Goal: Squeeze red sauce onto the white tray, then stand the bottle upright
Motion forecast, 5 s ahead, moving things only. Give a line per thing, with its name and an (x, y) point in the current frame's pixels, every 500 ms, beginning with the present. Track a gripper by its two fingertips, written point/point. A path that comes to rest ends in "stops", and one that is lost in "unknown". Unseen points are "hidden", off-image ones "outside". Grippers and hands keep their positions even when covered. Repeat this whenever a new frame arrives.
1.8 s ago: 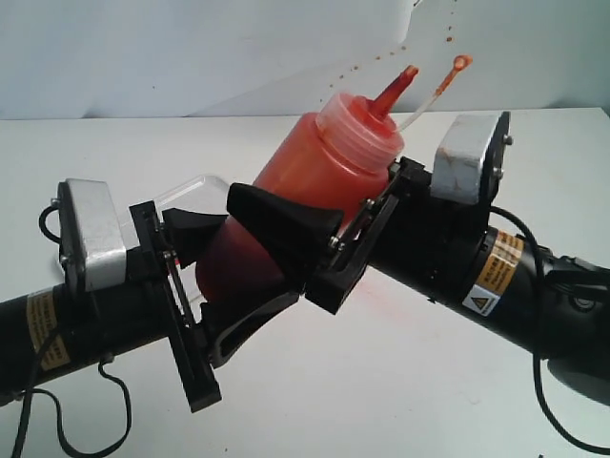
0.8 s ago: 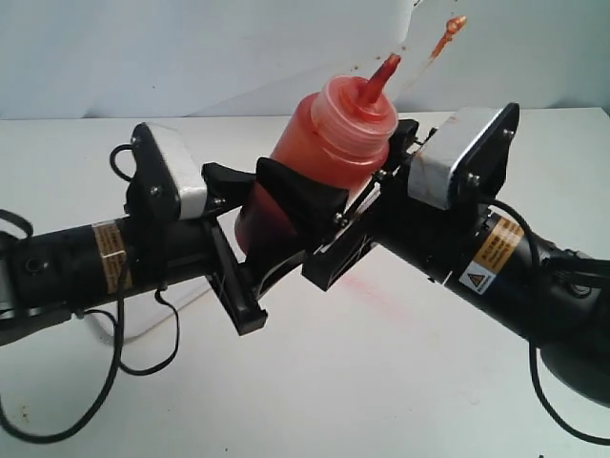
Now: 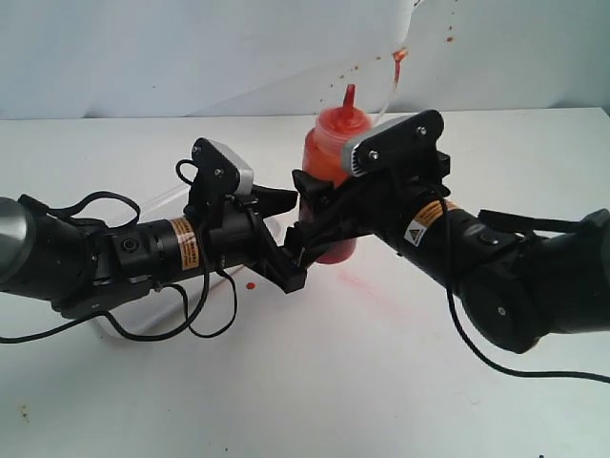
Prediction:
red sauce squeeze bottle: (335, 181) (381, 186) (376, 215) stops
robot's left gripper: (299, 202)/(339, 236) (298, 203)/(338, 237) (264, 171)/(306, 200) (251, 162)/(293, 189) (249, 148)/(292, 176) (249, 81)/(293, 128) (189, 34)/(189, 35) outside outside outside outside
robot's right gripper: (297, 175)/(351, 149) (346, 179)/(398, 159) (340, 206)/(388, 184) (329, 205)/(400, 174) (356, 209)/(419, 182) (459, 116)/(473, 110) outside outside outside outside outside

